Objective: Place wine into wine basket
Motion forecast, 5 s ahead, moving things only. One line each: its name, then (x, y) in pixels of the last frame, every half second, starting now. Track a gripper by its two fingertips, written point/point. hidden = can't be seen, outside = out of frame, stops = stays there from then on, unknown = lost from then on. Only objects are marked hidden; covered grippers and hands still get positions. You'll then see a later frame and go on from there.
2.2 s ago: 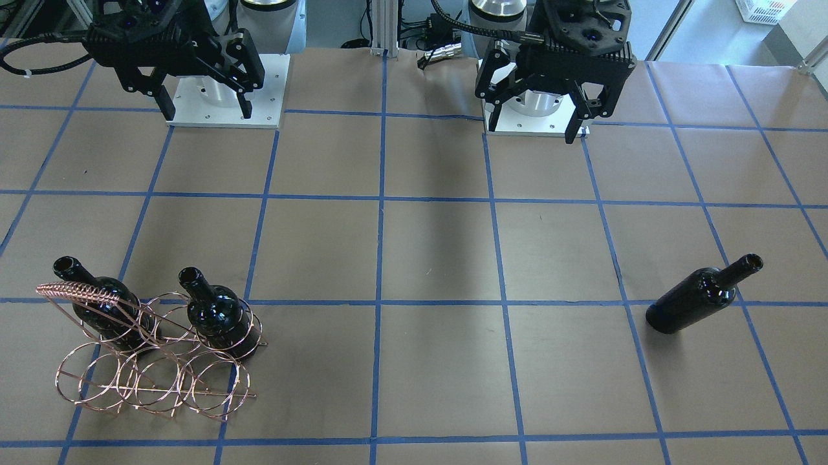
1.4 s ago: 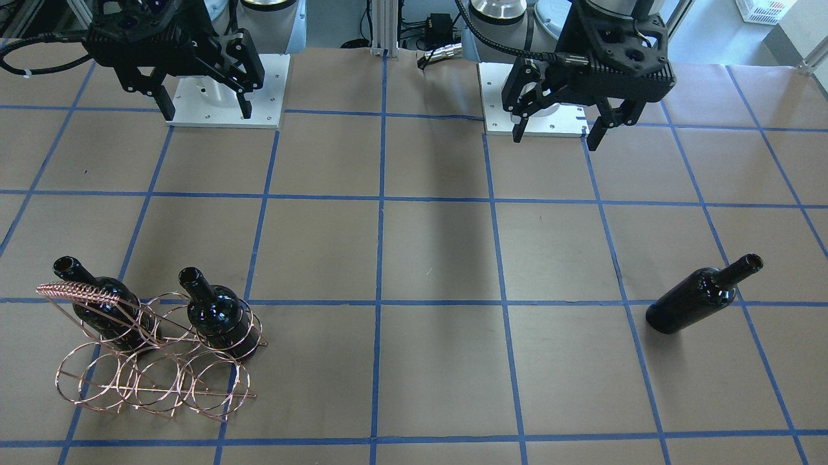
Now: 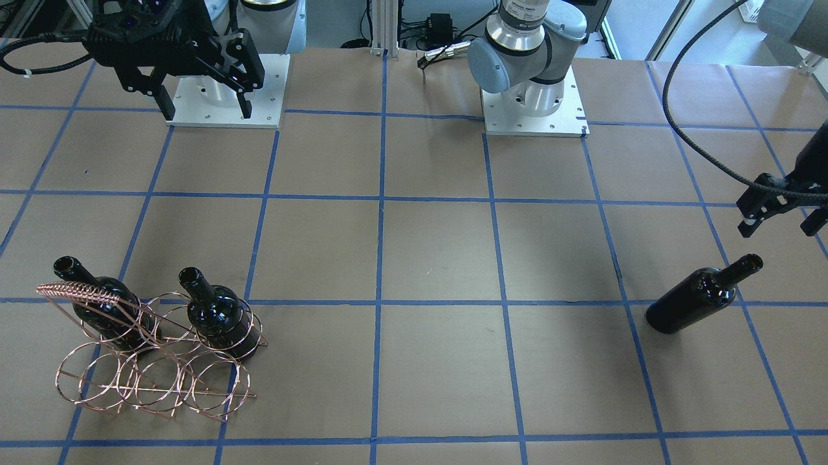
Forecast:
dark wine bottle: (699, 297) (699, 297) (699, 297) (699, 297) (699, 297) (683, 291) (654, 281) (623, 268) (485, 205) (436, 178) (416, 171)
robot's left gripper: (801, 233)/(745, 234) (779, 252)/(726, 250) (769, 270)/(717, 267) (763, 279)/(714, 276) (754, 281)/(716, 279) (742, 282)/(723, 281) (739, 278)/(720, 277) (662, 251)/(642, 250) (506, 187)/(486, 184) (436, 148)/(418, 144) (420, 149)/(402, 144)

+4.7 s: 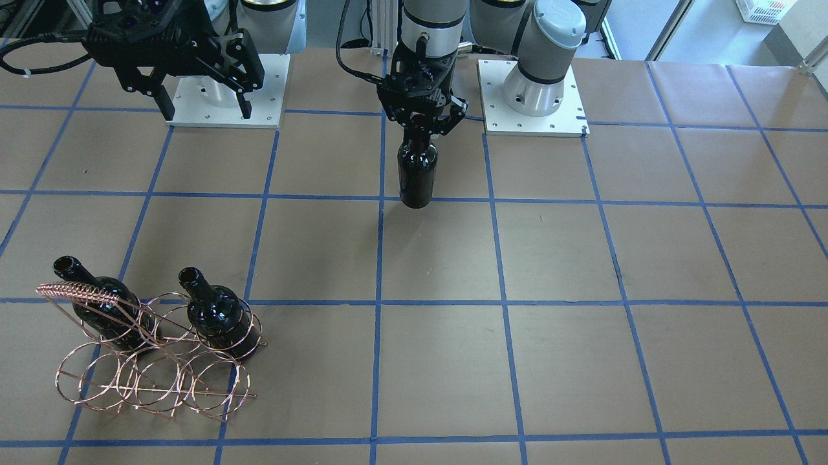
dark wine bottle: (417, 167) (416, 174) (415, 180) (412, 180) stops
robot's left gripper: (425, 146)/(407, 141) (421, 153)/(403, 147) (424, 161)/(406, 156) (423, 163)/(406, 159) (419, 164)/(401, 159) (419, 166)/(401, 161) (417, 169)/(400, 164) (418, 170)/(401, 165) (420, 169)/(400, 165) (427, 171)/(397, 165) (508, 164)/(457, 158)

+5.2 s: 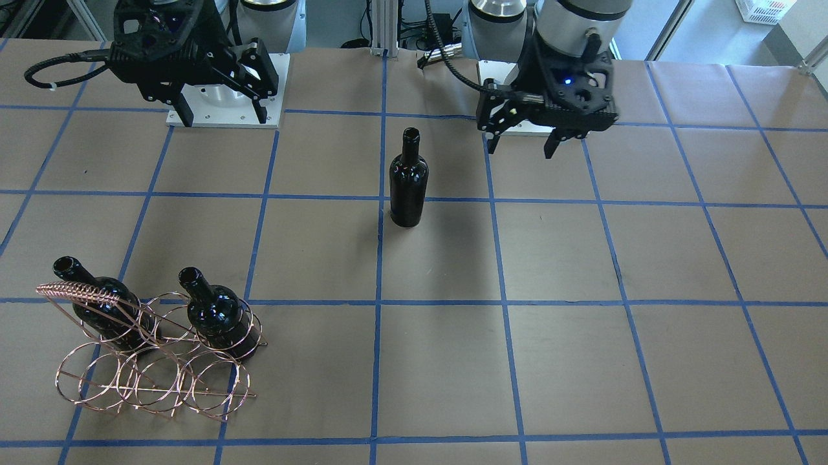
dark wine bottle: (409, 183) (409, 183) (409, 183) (409, 183) (409, 183) (409, 183) (409, 185) (351, 182) (283, 180) (212, 188) (133, 217)
robot's left gripper: (543, 153)/(491, 148) (592, 129)/(535, 125) (599, 142)/(534, 138) stops
robot's right gripper: (261, 114)/(191, 116) (338, 131)/(274, 130) (419, 137)/(362, 132) (441, 146)/(389, 140) (434, 146)/(384, 141) (429, 147)/(389, 142) (418, 147)/(400, 145) (397, 144)/(378, 142) (299, 130)/(276, 129) (178, 126)/(153, 126) (94, 158)/(65, 157)

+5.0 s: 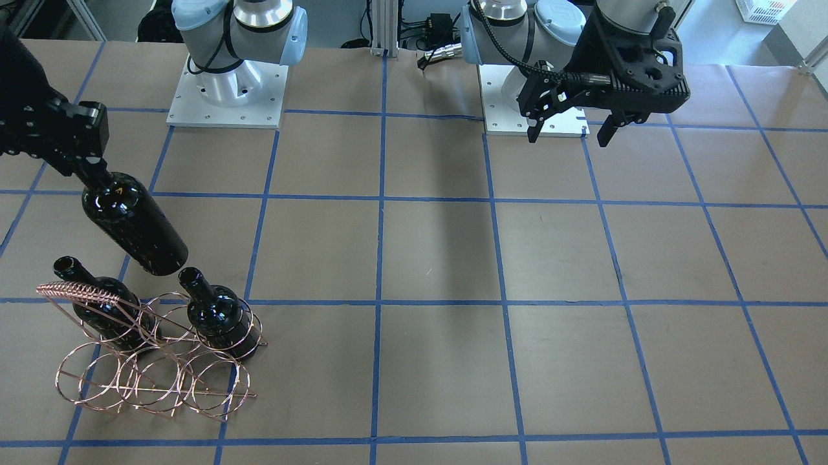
dark wine bottle: (129, 218) (122, 270) (126, 293) (137, 298) (147, 303) (151, 305) (156, 308) stops
robot's right gripper: (92, 161)/(63, 160) (70, 221)/(40, 220) (77, 252)/(47, 251) (95, 253)/(67, 252) (107, 265)/(81, 264) (120, 280)/(95, 279) (124, 285)/(97, 284) (132, 275)/(58, 273) (117, 213)/(34, 211) (125, 144)/(39, 141) (153, 131)/(75, 128)

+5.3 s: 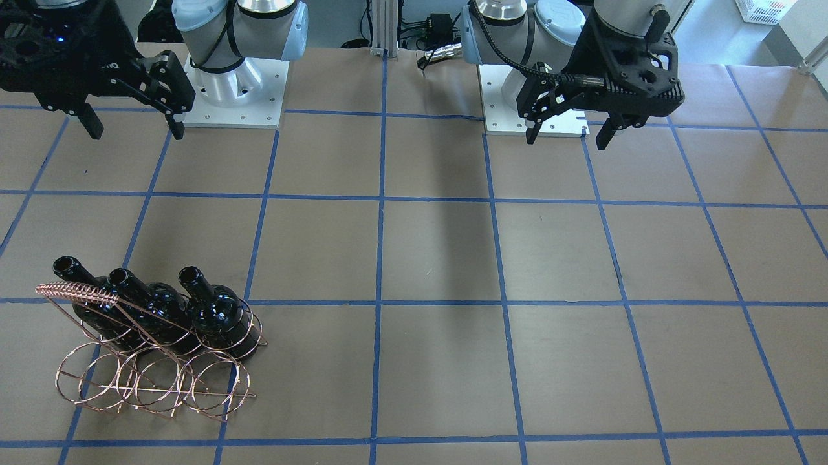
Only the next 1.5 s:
robot's right gripper: (173, 128)/(94, 127) (198, 135)/(119, 136) (191, 157)/(111, 159) (193, 161)/(113, 158)

